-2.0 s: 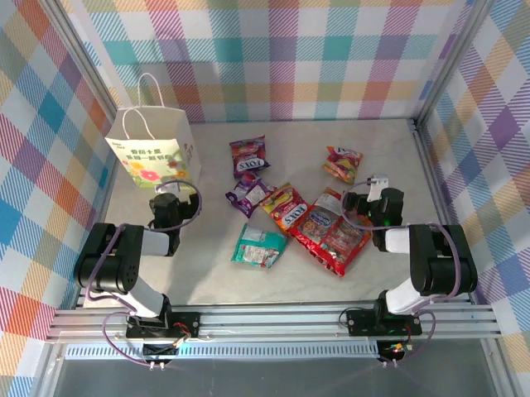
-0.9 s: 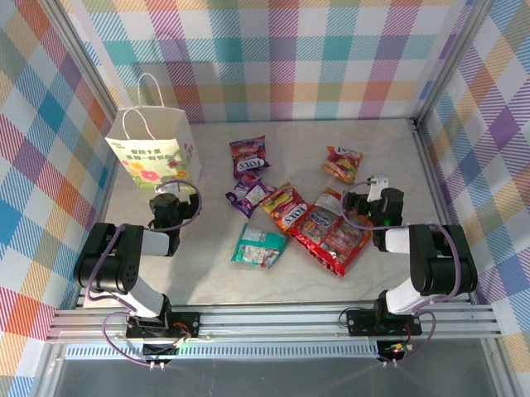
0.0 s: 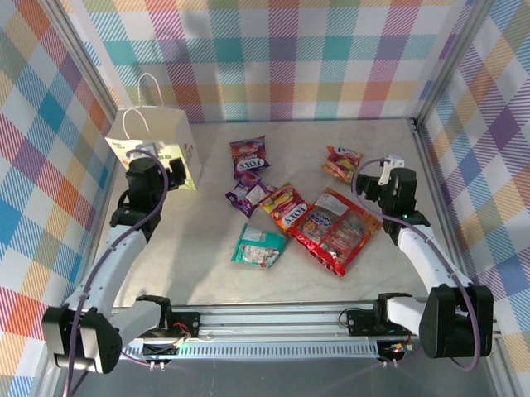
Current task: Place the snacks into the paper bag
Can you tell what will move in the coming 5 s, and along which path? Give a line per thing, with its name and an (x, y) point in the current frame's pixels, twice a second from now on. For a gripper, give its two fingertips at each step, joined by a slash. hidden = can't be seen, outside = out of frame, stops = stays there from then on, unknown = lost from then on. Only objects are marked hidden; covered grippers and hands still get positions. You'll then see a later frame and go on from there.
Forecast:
floral paper bag: (157, 148) (157, 148) (157, 148) (157, 148) (158, 148) (158, 147) (163, 158) (166, 178) (168, 197) (170, 208) (170, 208)
robot's left gripper: (145, 169)/(174, 162) (120, 159)/(145, 148) (129, 151)/(147, 143) (137, 137)/(152, 130) (142, 132)/(152, 127) (150, 131)/(150, 131) (156, 138)/(156, 138) (149, 158)/(150, 158) (158, 173)/(159, 172) (153, 199)/(160, 196) (140, 211)/(158, 204)
robot's right gripper: (359, 175)/(388, 178) (352, 173)/(381, 175) (333, 168)/(364, 166) (322, 177)/(352, 172) (324, 177)/(354, 172) (326, 178)/(357, 172) (329, 178)/(361, 172) (331, 180)/(363, 176) (326, 184)/(357, 179) (324, 188)/(355, 183) (322, 190)/(353, 184)

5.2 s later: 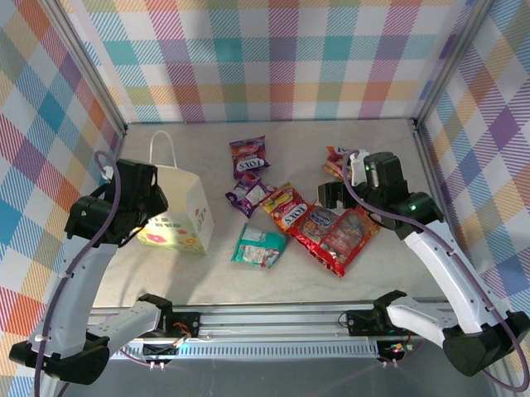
floral paper bag: (170, 208) (170, 208) (170, 208) (170, 208) (170, 208) (188, 206) (193, 201) (193, 195) (186, 182) (190, 183) (193, 184)
robot's left gripper: (139, 205)/(156, 198) (142, 212)/(162, 203) (150, 217)/(169, 206) (152, 214)/(167, 205) (160, 212)/(167, 208) (160, 215)/(161, 215) (162, 198)/(162, 198) (165, 184)/(166, 184) (157, 181)/(158, 180) (167, 175)/(168, 175) (169, 178)/(172, 178)
robot's right gripper: (322, 190)/(353, 184) (323, 194)/(354, 186) (325, 195)/(355, 186) (322, 196)/(351, 186) (310, 201)/(337, 193) (303, 200)/(329, 193) (300, 198)/(325, 191) (298, 193)/(324, 186) stops

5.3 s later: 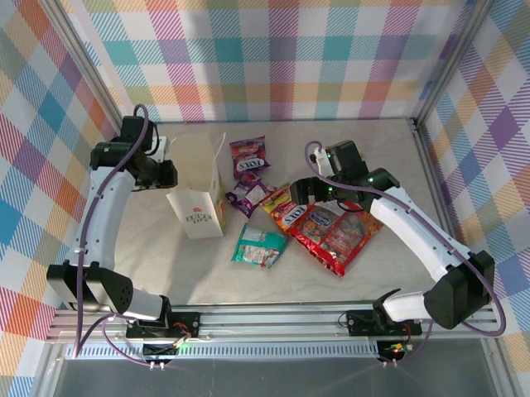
robot's left gripper: (165, 182)/(171, 181) (163, 180)/(168, 180) (166, 178)/(167, 178) (167, 173)/(169, 173) (159, 170)/(171, 169) (148, 170)/(162, 168) (142, 175)/(158, 172) (143, 172)/(158, 170) (145, 171)/(161, 168) (142, 165)/(160, 163) (144, 166)/(162, 163)
robot's right gripper: (294, 193)/(321, 187) (293, 193)/(321, 187) (294, 193)/(322, 187) (295, 193)/(323, 187) (298, 192)/(327, 187) (306, 190)/(336, 186) (319, 201)/(350, 204) (339, 228)/(365, 243) (331, 240)/(353, 258) (329, 245)/(350, 264) (327, 241)/(345, 261)

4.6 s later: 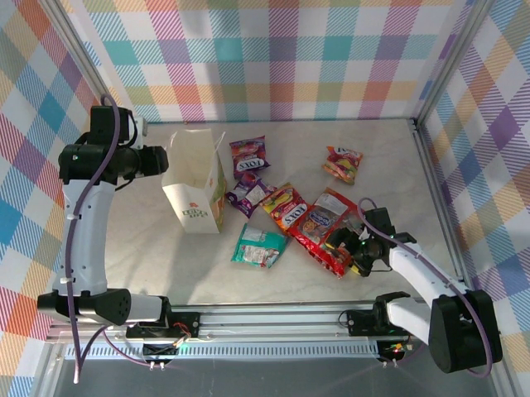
large red snack bag: (335, 232) (332, 229) (331, 226) (331, 223) (332, 219) (335, 219) (342, 222) (335, 205) (316, 175) (297, 144) (278, 112)
robot's left gripper: (143, 164)/(160, 161) (145, 166)/(163, 163) (145, 167)/(164, 164) (146, 169)/(164, 166) (146, 169)/(164, 166) (147, 167)/(166, 164) (149, 164)/(167, 160) (153, 155)/(168, 152) (159, 152)/(164, 151) (163, 151)/(166, 150) (166, 150)/(169, 150)
robot's right gripper: (329, 245)/(348, 264) (326, 238)/(343, 258) (324, 235)/(341, 256) (327, 239)/(339, 252) (333, 234)/(339, 238) (338, 231)/(343, 234) (344, 228)/(349, 230) (342, 213)/(347, 214) (329, 185)/(334, 185) (302, 160)/(307, 158) (277, 135)/(282, 131)

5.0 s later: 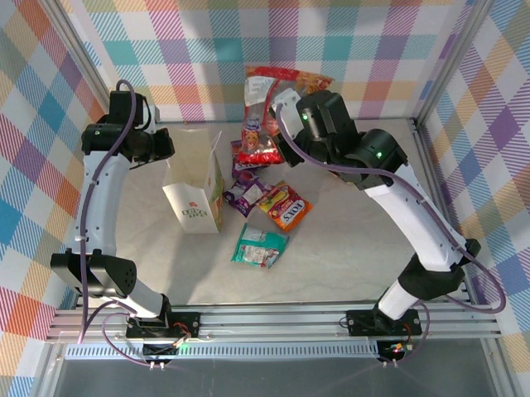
large red snack bag: (278, 112) (249, 102) (229, 102) (218, 102) (214, 108) (214, 110) (210, 115) (207, 119) (204, 121) (202, 123) (197, 123)
robot's left gripper: (166, 150)/(169, 150) (167, 153)/(170, 152) (160, 155)/(171, 152) (161, 165)/(171, 162) (167, 166)/(168, 166) (170, 167)/(170, 167) (171, 175)/(173, 174) (162, 181)/(174, 175) (156, 177)/(170, 171) (155, 166)/(166, 159) (161, 161)/(163, 160)
robot's right gripper: (278, 135)/(283, 132) (247, 125)/(252, 121) (224, 124)/(229, 121) (212, 124)/(217, 121) (208, 129)/(212, 127) (208, 129)/(212, 126) (205, 132)/(209, 129) (203, 137)/(208, 134) (201, 140)/(205, 137) (194, 143)/(198, 139) (194, 139)/(197, 135)

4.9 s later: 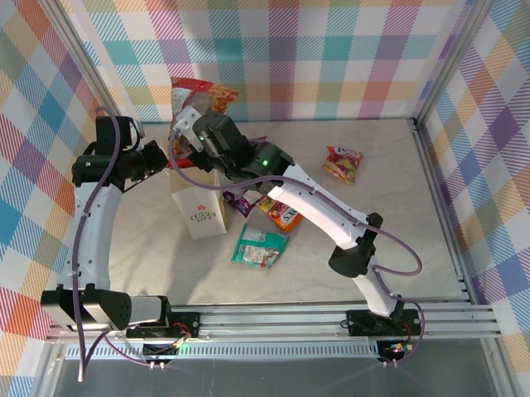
large red snack bag: (199, 121) (190, 133) (187, 133) (183, 141) (182, 145) (185, 148) (185, 151) (185, 156) (183, 160) (184, 165) hidden
robot's left gripper: (161, 161)/(163, 160) (160, 161)/(162, 160) (162, 164)/(163, 163) (162, 166)/(163, 165) (163, 167)/(164, 167) (166, 170)/(167, 170) (167, 170)/(168, 170) (164, 170)/(165, 170) (155, 173)/(156, 172) stops
robot's right gripper: (195, 139)/(199, 135) (190, 149)/(193, 144) (189, 148)/(192, 144) (183, 156)/(186, 152) (183, 158)/(186, 153) (185, 162)/(187, 158) (184, 163)/(187, 159) (186, 168)/(189, 164) (189, 173)/(191, 169) (193, 178)/(195, 173) (187, 182)/(192, 168)

